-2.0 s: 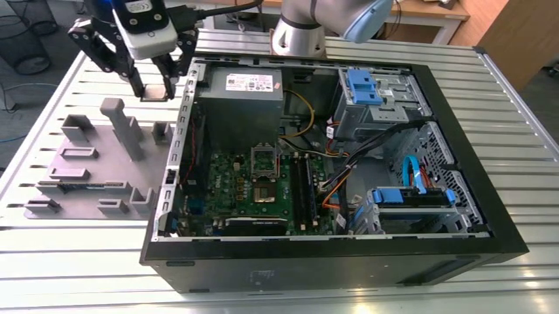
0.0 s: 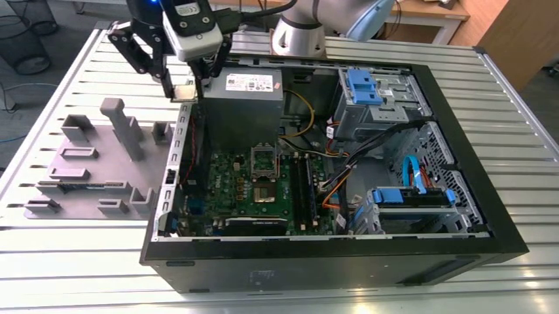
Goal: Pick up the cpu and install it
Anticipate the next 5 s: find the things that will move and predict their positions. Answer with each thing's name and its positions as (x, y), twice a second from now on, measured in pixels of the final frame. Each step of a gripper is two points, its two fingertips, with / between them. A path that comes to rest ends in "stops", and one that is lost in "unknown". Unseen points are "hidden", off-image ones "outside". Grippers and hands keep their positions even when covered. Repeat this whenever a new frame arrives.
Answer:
square silver CPU chip: (184, 93) (191, 94) (197, 94) (203, 94) (209, 94) (213, 94) (218, 94) (224, 94) (230, 95) (236, 95) (241, 95)
gripper: (203, 101)/(176, 100) (210, 101)/(183, 100) (216, 101)/(189, 100) (220, 101)/(194, 100) (226, 101)/(199, 100) (230, 101)/(204, 100) (234, 101)/(208, 100) (238, 101)/(212, 100) (244, 101)/(218, 100) (250, 101)/(224, 101) (256, 101)/(231, 101)

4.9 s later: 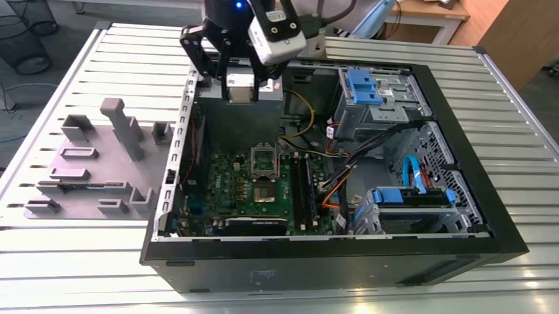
square silver CPU chip: (240, 95) (246, 96) (252, 96) (256, 96) (259, 96) (261, 96) (261, 96) (261, 98) (261, 100) (261, 103) (261, 105)
gripper: (255, 101)/(229, 101) (261, 101)/(236, 101) (266, 101)/(241, 101) (270, 101)/(245, 101) (275, 102)/(249, 101) (275, 102)/(250, 101) (275, 102)/(250, 101) (275, 103)/(250, 102) (276, 106)/(250, 106) (276, 111)/(250, 111) (276, 113)/(250, 113)

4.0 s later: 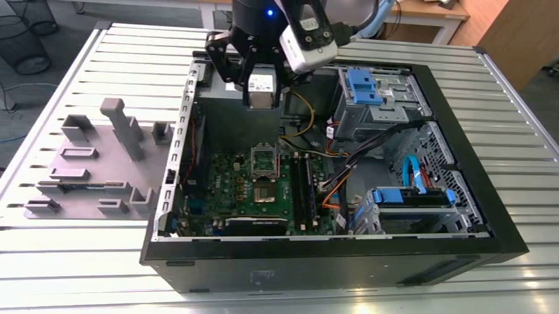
square silver CPU chip: (261, 100) (261, 103) (261, 105) (260, 108) (260, 111) (260, 114) (260, 118) (261, 121) (262, 125) (264, 128) (266, 132)
gripper: (276, 106)/(250, 106) (276, 111)/(250, 111) (276, 113)/(250, 113) (276, 113)/(250, 113) (276, 116)/(250, 116) (275, 121)/(250, 120) (275, 124)/(250, 124) (275, 126)/(250, 126) (278, 128)/(253, 128) (281, 130)/(256, 129) (282, 138)/(258, 137)

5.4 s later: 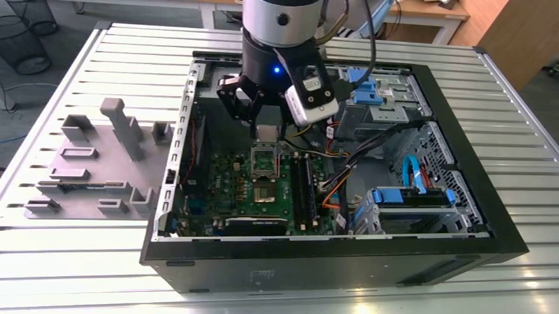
square silver CPU chip: (267, 134) (267, 135) (267, 137) (267, 138) (266, 139) (266, 141) (266, 143) (266, 146) (266, 149) (266, 152) (265, 154)
gripper: (282, 139)/(258, 138) (282, 142)/(258, 141) (282, 144)/(258, 143) (282, 144)/(258, 143) (282, 144)/(258, 143) (282, 144)/(258, 144) (281, 148)/(258, 147) (281, 151)/(257, 151) (280, 155)/(257, 154) (280, 158)/(257, 157) (280, 160)/(257, 159)

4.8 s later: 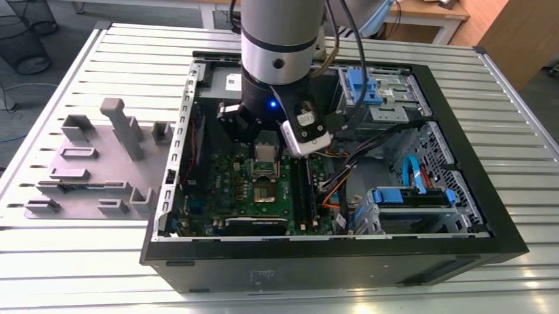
square silver CPU chip: (266, 154) (265, 155) (265, 156) (265, 156) (265, 159) (265, 162) (265, 164) (264, 166) (264, 168) stops
gripper: (280, 159)/(257, 158) (280, 160)/(257, 160) (280, 160)/(257, 160) (280, 161)/(257, 161) (280, 164)/(257, 163) (280, 167)/(257, 167) (280, 171)/(257, 170) (279, 173)/(257, 172) stops

